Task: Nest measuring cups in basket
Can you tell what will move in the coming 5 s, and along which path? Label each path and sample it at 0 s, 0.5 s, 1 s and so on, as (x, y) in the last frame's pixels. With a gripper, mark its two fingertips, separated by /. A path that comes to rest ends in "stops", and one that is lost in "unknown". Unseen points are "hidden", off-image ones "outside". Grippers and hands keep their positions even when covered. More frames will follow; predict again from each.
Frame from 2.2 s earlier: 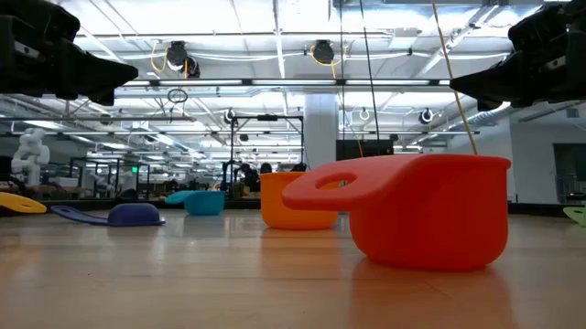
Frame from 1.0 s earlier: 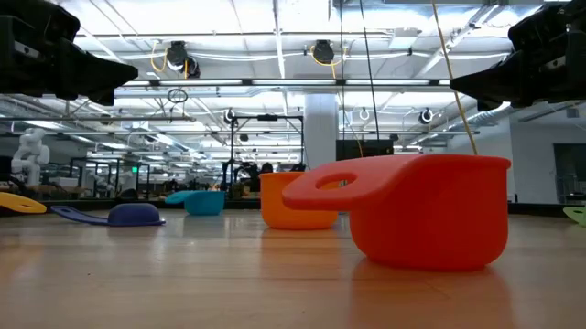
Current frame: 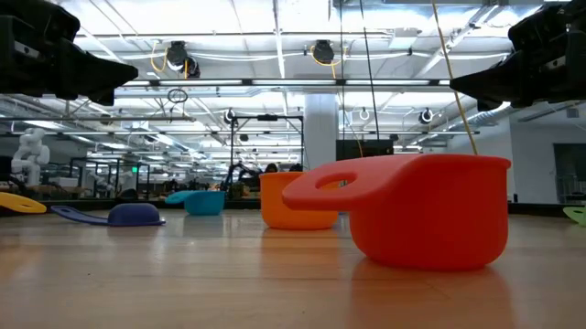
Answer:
orange measuring cup: (302, 199) (302, 199) (302, 199) (302, 199) (302, 199) (302, 199) (302, 199) (302, 199) (302, 199) (302, 199) (300, 183)
robot's left gripper: (137, 73)/(135, 72) (137, 73)/(135, 72) (137, 73)/(135, 72) (137, 73)/(135, 72) (137, 73)/(135, 72) (138, 70)/(136, 68) (138, 69)/(136, 68) (138, 55)/(136, 53) (139, 45)/(137, 43) (156, 63)/(155, 61) (163, 61)/(162, 59)
robot's right gripper: (453, 100)/(453, 100) (453, 100)/(453, 100) (453, 100)/(453, 100) (453, 99)/(453, 99) (455, 32)/(455, 32) outside outside (357, 69)/(357, 69) (350, 155)/(349, 153) (330, 201)/(322, 182) (309, 197)/(303, 181)

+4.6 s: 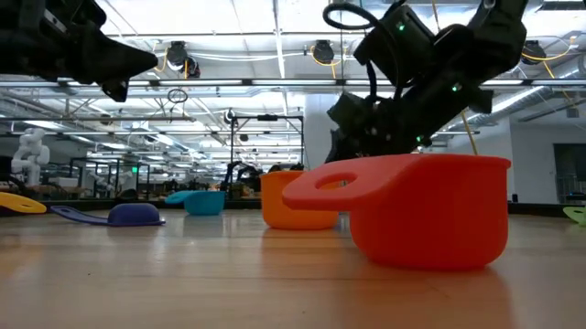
orange measuring cup: (302, 199) (300, 179) (302, 160) (322, 144) (338, 155) (339, 167) (334, 166) (330, 168) (304, 186) (322, 141) (341, 96)
robot's left gripper: (159, 62)/(158, 60) (163, 58)/(162, 56) (164, 49)/(162, 47) (179, 25)/(178, 22) (251, 53)/(249, 47) (302, 109)/(300, 102) (323, 145)/(322, 142) (313, 157)/(312, 156) (285, 164)/(283, 164) (283, 131)/(279, 132) (301, 84)/(298, 85)
robot's right gripper: (325, 207)/(315, 186) (308, 195)/(304, 184) (323, 148)/(323, 148) (358, 131)/(358, 131) (370, 174)/(370, 174) (366, 187)/(366, 187) (359, 187)/(359, 187) (355, 183)/(355, 183) (352, 190)/(351, 181) (353, 165)/(349, 150) (387, 107)/(386, 94)

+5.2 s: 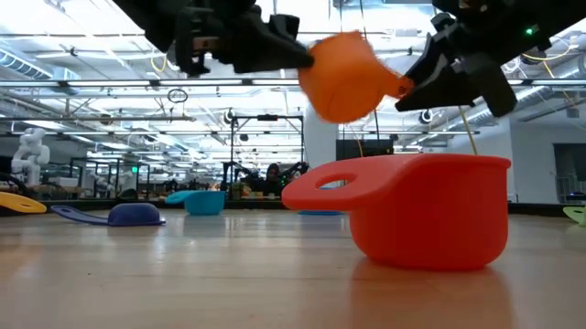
orange measuring cup: (348, 78) (353, 67) (357, 57) (358, 65) (373, 97) (396, 132) (419, 162) hidden (408, 174) hidden hidden
robot's left gripper: (315, 59)/(313, 59) (322, 44)/(320, 45) (322, 44)/(320, 45) (324, 44)/(320, 46) (305, 60)/(307, 62) (283, 62)/(285, 60) (286, 55)/(288, 53) (287, 53)/(289, 52) (287, 52)/(289, 52) (291, 44)/(293, 43) (291, 45)/(292, 45)
robot's right gripper: (398, 105)/(396, 91) (415, 93)/(411, 85) (404, 67)/(402, 59) (402, 57)/(402, 56) (410, 78)/(410, 78) (440, 99)/(440, 99) (455, 129)/(455, 129) (439, 153)/(439, 153) (437, 145)/(437, 145) (455, 150)/(455, 150) (439, 151)/(439, 151)

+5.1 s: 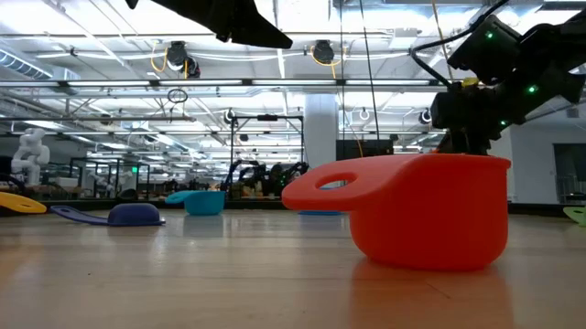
robot's left gripper: (291, 45)/(292, 45) (295, 34)/(297, 32) (297, 28)/(299, 26) (297, 29)/(298, 27) (299, 25)/(299, 21) (302, 11)/(296, 2) outside outside stops
robot's right gripper: (438, 152)/(438, 152) (433, 162)/(433, 162) (429, 168)/(428, 165) (435, 179)/(432, 168) (442, 180)/(440, 166) (443, 172)/(442, 156) (454, 164)/(454, 146) (434, 153)/(438, 137) (412, 146)/(412, 139) (420, 172)/(420, 168) (424, 179)/(425, 171)

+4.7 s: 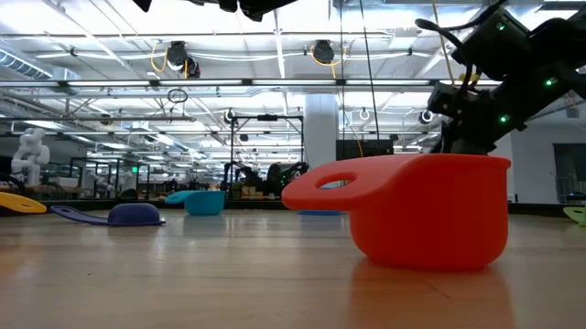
robot's left gripper: outside outside outside outside outside outside outside outside outside (297, 1)/outside (275, 77)/(283, 75)
robot's right gripper: (422, 173)/(423, 165) (420, 179)/(421, 174) (403, 163)/(403, 163) (384, 135)/(385, 135) (424, 151)/(425, 150) (422, 153)/(426, 151) (458, 152)/(462, 150) (476, 170)/(480, 168) (469, 184)/(473, 182) (465, 177)/(469, 175) (422, 133)/(424, 133)

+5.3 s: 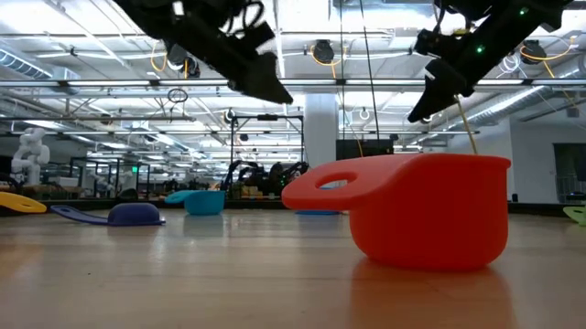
blue measuring cup: (317, 201) (317, 201) (317, 201) (301, 201) (273, 202) (270, 202) stops
robot's left gripper: (285, 104)/(293, 104) (309, 157)/(317, 160) (317, 178)/(325, 179) (294, 186)/(301, 187) (284, 120)/(290, 118) (273, 171)/(287, 170) (288, 175)/(299, 172) (265, 155)/(279, 157) (268, 175)/(280, 179) (295, 164)/(299, 166) (261, 164)/(271, 171)
robot's right gripper: (411, 120)/(412, 119) (416, 123)/(418, 123) (417, 119)/(418, 119) (417, 119)/(418, 118) (414, 116)/(415, 116) (407, 108)/(408, 108) (392, 96)/(393, 98) (371, 113)/(371, 115) stops

